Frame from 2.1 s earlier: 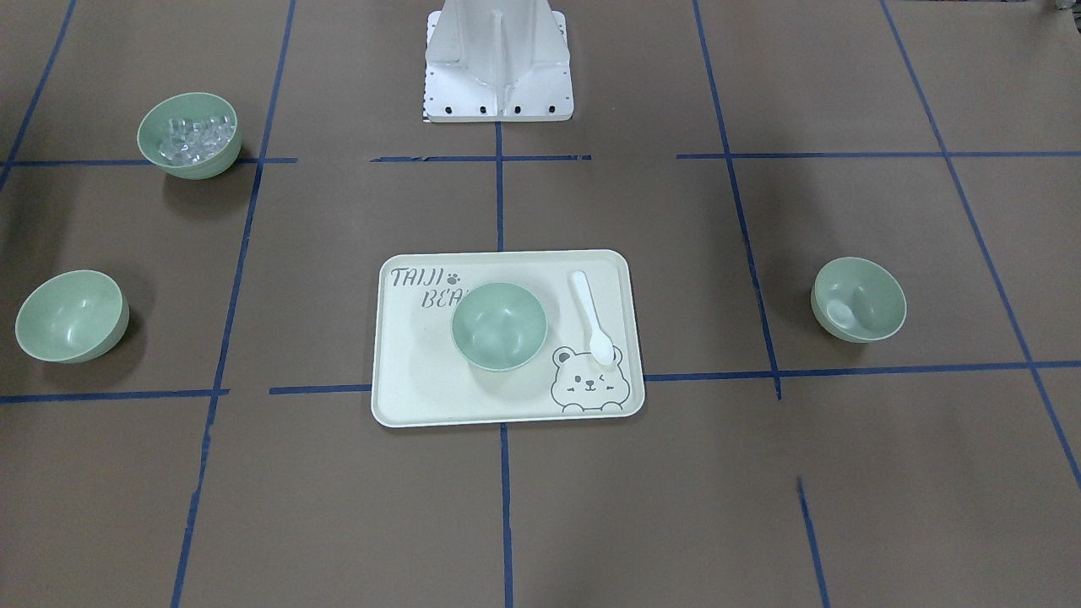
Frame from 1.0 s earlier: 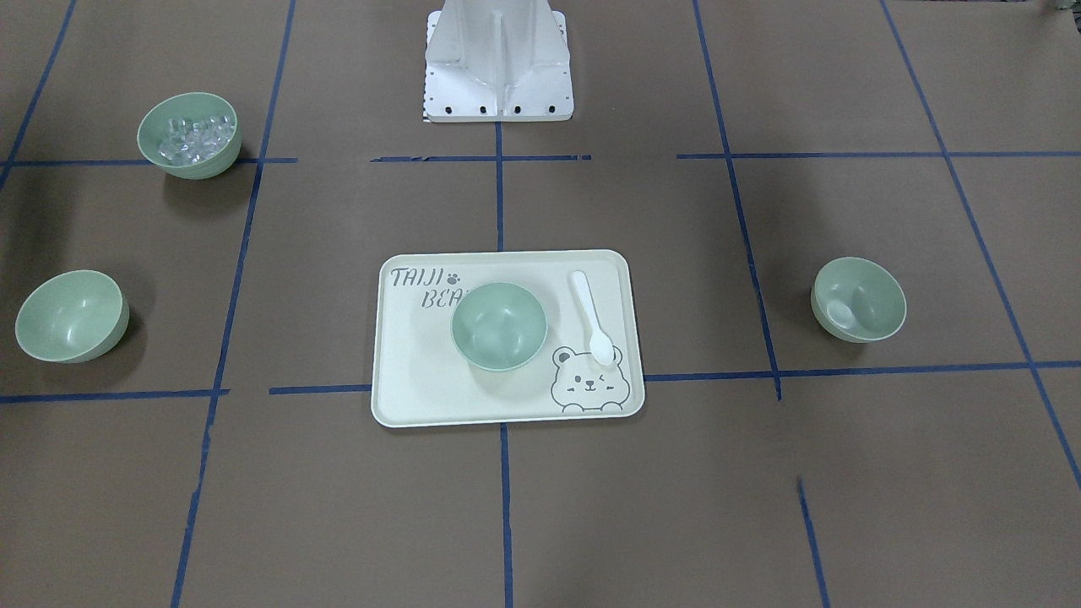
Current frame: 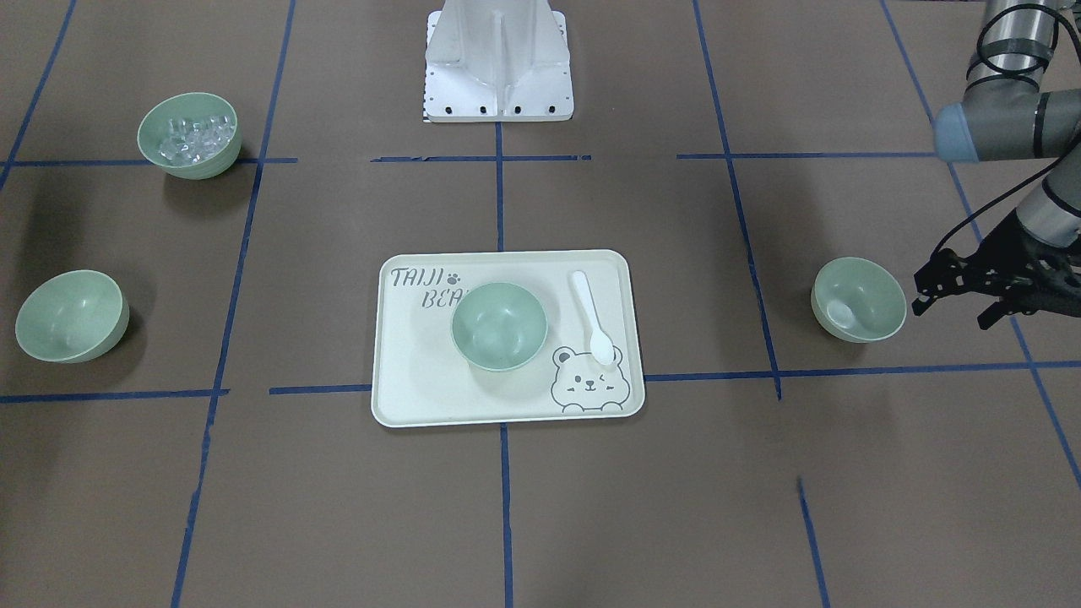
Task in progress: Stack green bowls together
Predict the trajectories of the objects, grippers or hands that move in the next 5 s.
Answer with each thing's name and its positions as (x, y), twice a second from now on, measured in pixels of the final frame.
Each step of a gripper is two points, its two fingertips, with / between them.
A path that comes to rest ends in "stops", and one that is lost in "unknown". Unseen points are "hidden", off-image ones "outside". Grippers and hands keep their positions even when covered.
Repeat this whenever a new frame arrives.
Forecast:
green bowl: (858, 299) (852, 302) (839, 307) (755, 323) (669, 334) (567, 323) (495, 315) (508, 318) (520, 321) stops
robot's left gripper: (977, 326)/(915, 312) (921, 324)/(870, 315) (880, 317)/(876, 316) (842, 326)/(839, 326) (698, 344)/(695, 344) (547, 325)/(544, 325) (536, 315)/(533, 316) (555, 319)/(528, 321) (582, 319)/(521, 322) (712, 334)/(649, 326) (1014, 353)/(937, 332)
robot's right gripper: outside outside outside outside outside outside outside outside outside outside (5, 312)/outside

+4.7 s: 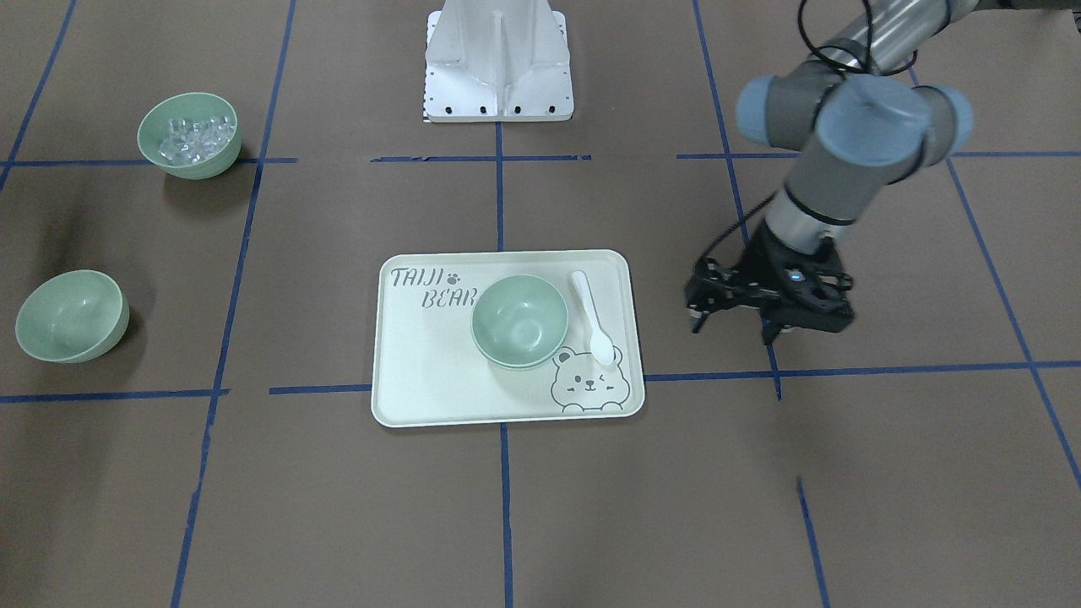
green bowl: (73, 316) (73, 316) (73, 316) (73, 316) (126, 312) (248, 304) (369, 296) (437, 300) (483, 308) (517, 314) (517, 314)
robot's left gripper: (787, 345)/(721, 331) outside/(1035, 321) outside outside outside outside outside stops
robot's right gripper: outside (14, 311)/outside (55, 312)/outside (67, 327)/(13, 339) (55, 336)/(50, 337) (121, 341)/(118, 342) (294, 312)/(291, 313) (454, 298)/(451, 298) (469, 308)/(466, 308) (485, 312)/(458, 315) (429, 344)/(362, 352)

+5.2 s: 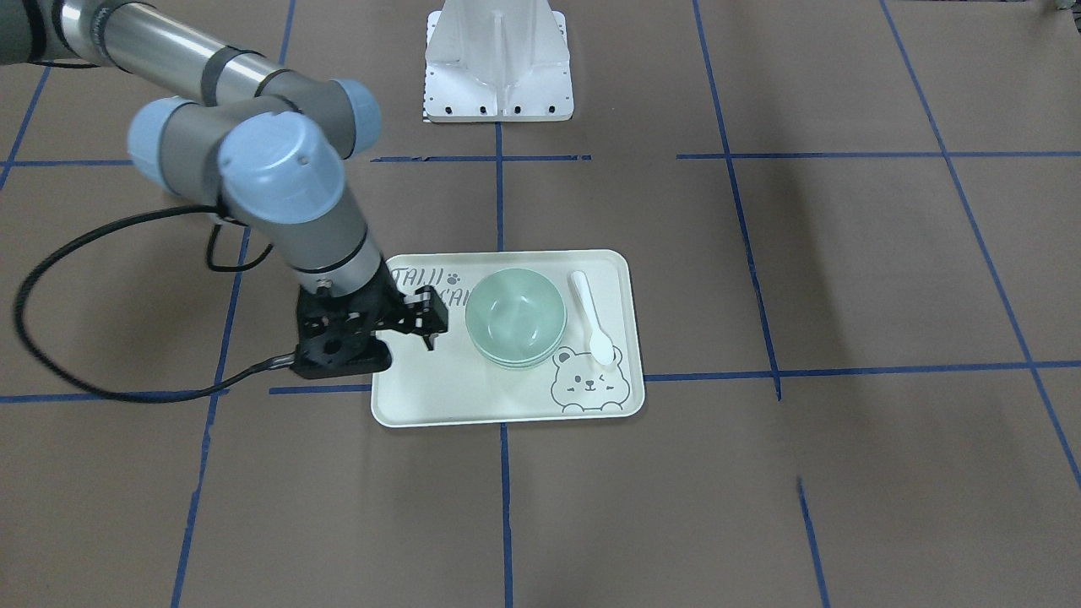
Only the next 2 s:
robot's right gripper: (347, 371)/(272, 384) (29, 398)/outside outside outside outside

